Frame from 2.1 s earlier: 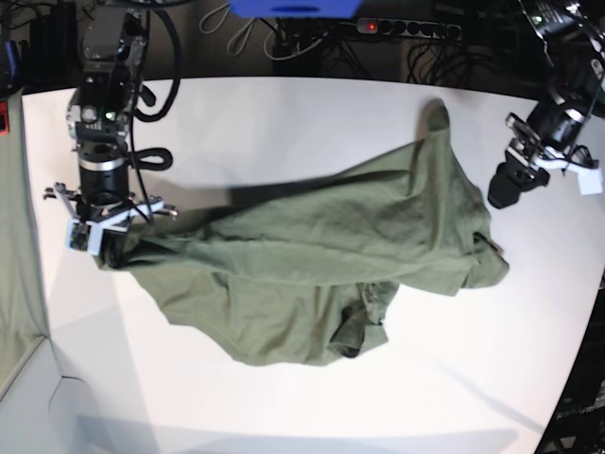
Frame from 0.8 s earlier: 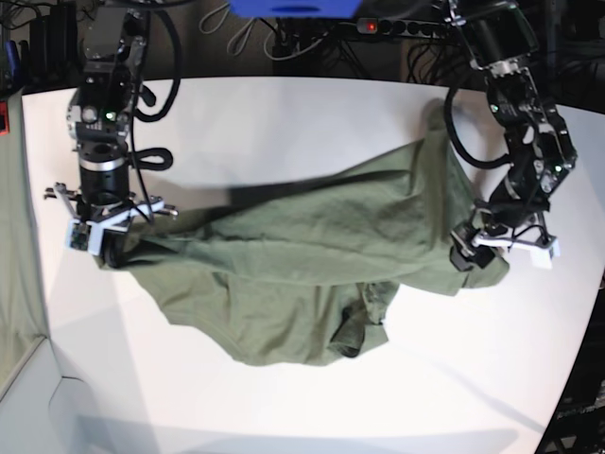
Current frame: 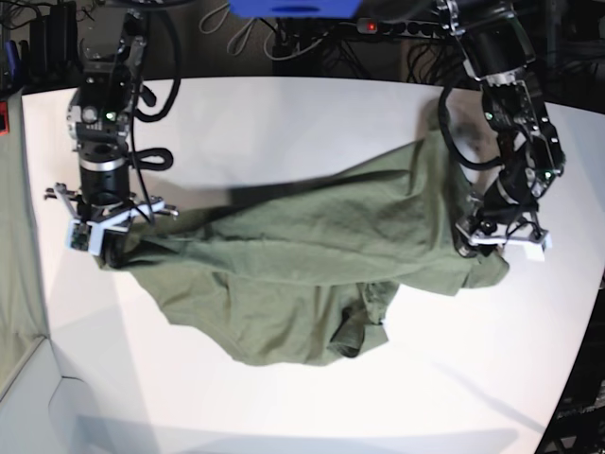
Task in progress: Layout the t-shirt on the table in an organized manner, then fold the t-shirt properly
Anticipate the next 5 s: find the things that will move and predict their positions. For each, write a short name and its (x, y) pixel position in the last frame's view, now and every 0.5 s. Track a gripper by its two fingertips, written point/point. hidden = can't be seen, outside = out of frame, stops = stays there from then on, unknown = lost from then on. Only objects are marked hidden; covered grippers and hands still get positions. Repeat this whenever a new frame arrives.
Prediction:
green t-shirt: (321, 252) (321, 252) (323, 252) (327, 248) (321, 236) (320, 235) (320, 235) (316, 232) (308, 229) (308, 229) (331, 270)
robot's left gripper: (480, 240)/(463, 258) (467, 248)/(452, 263) (470, 276)/(469, 276) (485, 251)/(485, 252) (435, 163)/(433, 164) (422, 134)/(406, 143) (415, 136)/(415, 136) (335, 116)/(335, 116) (299, 103)/(299, 103) (357, 152)/(356, 152) (443, 337)/(442, 337)
robot's right gripper: (114, 265)/(112, 265) (114, 265)/(112, 265) (114, 266)/(112, 266) (114, 268)/(112, 267) (115, 266)/(113, 266) (114, 266)/(112, 265) (114, 265)/(112, 265) (114, 267)/(112, 266) (114, 266)/(112, 266) (112, 268)/(110, 267) (100, 353)/(98, 352)

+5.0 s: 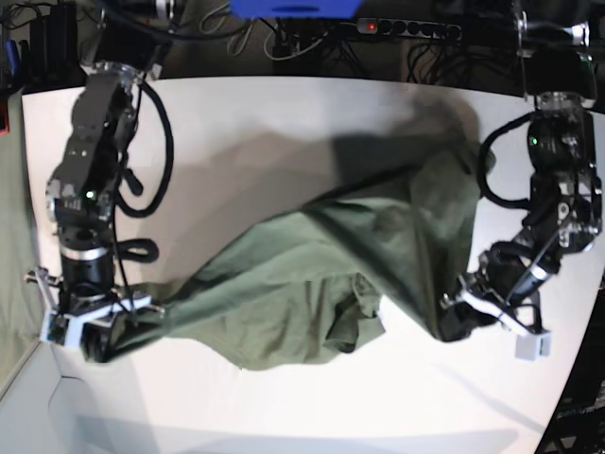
green t-shirt: (331, 270) (307, 362) (274, 395) (285, 325) (282, 279) (282, 273) stops
robot's left gripper: (443, 337)/(442, 337) outside outside (494, 297)/(493, 297) (486, 184)/(486, 185) (459, 159)/(448, 168) (492, 172)/(481, 180) (515, 163)/(481, 186) (504, 197)/(487, 208) (502, 199)/(487, 210) (499, 191)/(483, 202)
robot's right gripper: (100, 353)/(98, 352) outside outside (105, 297)/(103, 296) (141, 211)/(139, 211) (151, 200)/(129, 197) (139, 203)/(115, 199) stops

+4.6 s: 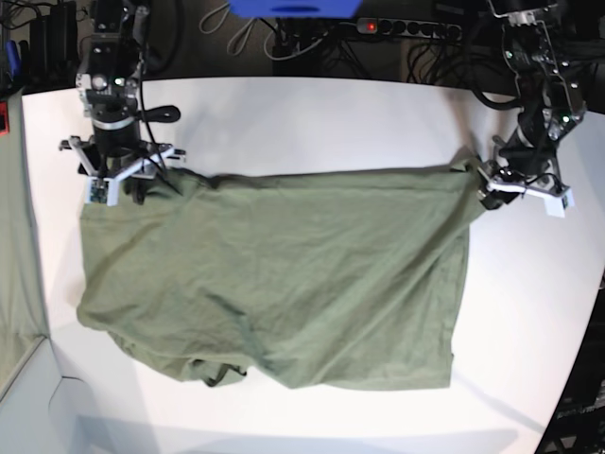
green t-shirt: (282, 273) (282, 273) (282, 273) (282, 273) (282, 274) (285, 271) (288, 261) (290, 248) (293, 236) (302, 229) (306, 226)
robot's left gripper: (502, 199)/(487, 210) (500, 191)/(483, 202) (494, 189)/(478, 200) (476, 196)/(467, 202) (479, 211)/(478, 211) (485, 210)/(484, 210) (516, 186)/(515, 186) (512, 171)/(511, 171) (506, 140)/(505, 140) (532, 152)/(532, 152) (526, 132)/(525, 132)
robot's right gripper: (142, 204)/(117, 201) (142, 204)/(118, 201) (142, 204)/(118, 201) (142, 204)/(118, 201) (142, 204)/(118, 201) (114, 215)/(90, 210) (128, 201)/(104, 197) (155, 170)/(124, 167) (116, 149)/(88, 145) (81, 173)/(52, 166) (104, 182)/(75, 175)

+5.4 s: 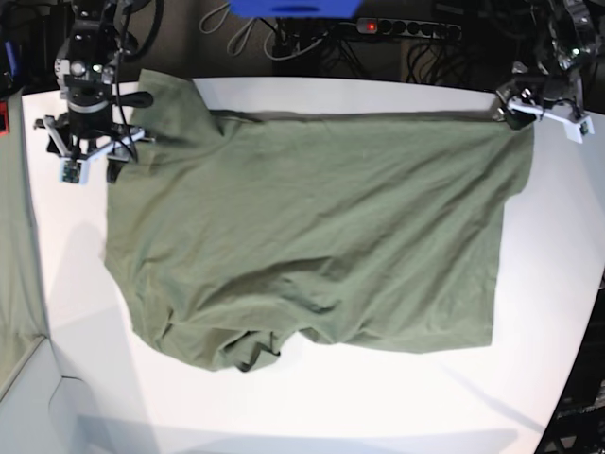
green t-shirt: (306, 226) (306, 226) (306, 226) (307, 224) (312, 213) (316, 202) (320, 193) stops
robot's left gripper: (538, 114)/(512, 129) (586, 115)/(562, 132) (602, 139)/(576, 154) (554, 211)/(524, 225) (490, 203)/(463, 214) (525, 180)/(496, 188) (514, 236)/(487, 250) (513, 220)/(489, 236) (513, 220)/(489, 235) (516, 210)/(493, 225) (517, 226)/(491, 239)
robot's right gripper: (112, 182)/(82, 177) (112, 182)/(82, 176) (142, 200)/(110, 197) (155, 232)/(124, 230) (147, 214)/(119, 212) (139, 192)/(108, 193) (175, 297)/(144, 301) (179, 333)/(147, 336) (194, 310)/(165, 316) (99, 296)/(98, 296) (108, 317)/(85, 310)

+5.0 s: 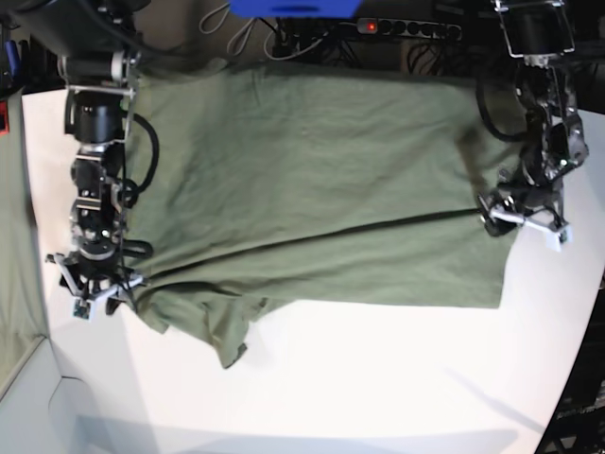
green t-shirt: (316, 192) (314, 195) (312, 201) (315, 201) (316, 203) (301, 210) (302, 213) (302, 214) (302, 214) (302, 214) (299, 219)
robot's left gripper: (517, 226)/(491, 239) (485, 285)/(456, 296) (514, 290)/(485, 298) (513, 327)/(482, 333) (496, 273)/(465, 277) (486, 310)/(456, 317) (486, 319)/(451, 322) (520, 246)/(485, 253) (513, 201)/(476, 205) (517, 193)/(481, 198) (509, 159)/(476, 164)
robot's right gripper: (108, 317)/(85, 310) (116, 296)/(92, 290) (99, 283)/(76, 278) (151, 305)/(127, 303) (148, 296)/(125, 294) (99, 322)/(77, 316) (77, 323)/(52, 320) (127, 256)/(100, 254) (132, 206)/(105, 204) (163, 212)/(133, 209) (156, 230)/(129, 227)

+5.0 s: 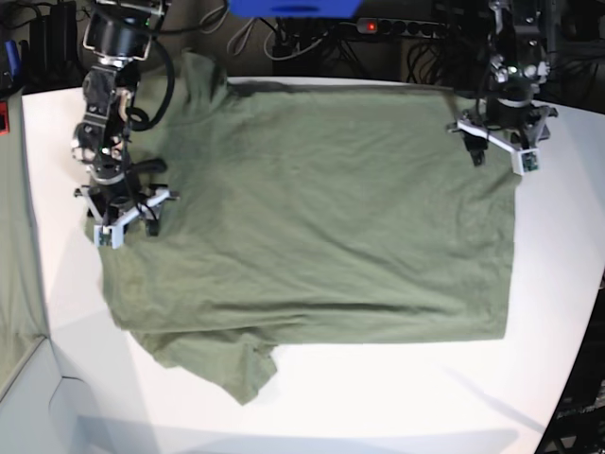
green t-shirt: (299, 219) (296, 220) (296, 220) (296, 220) (296, 220) (296, 220) (296, 220) (296, 221) (294, 233) (293, 251) (293, 264)
robot's left gripper: (509, 159)/(476, 164) (513, 172)/(478, 177) (507, 112)/(472, 111) (508, 98)/(476, 100) (500, 109)/(488, 110) (498, 116)/(487, 117) (498, 116)/(487, 117) (497, 130)/(495, 131) (506, 171)/(504, 171) (503, 201)/(501, 201) (501, 213)/(499, 214)
robot's right gripper: (156, 230)/(129, 227) (145, 252)/(117, 249) (142, 214)/(111, 213) (146, 192)/(115, 191) (123, 176)/(93, 175) (128, 118)/(99, 116) (140, 106)/(113, 103) (122, 111)/(120, 111) (111, 161)/(109, 161) (117, 215)/(115, 215) (118, 245)/(117, 245)

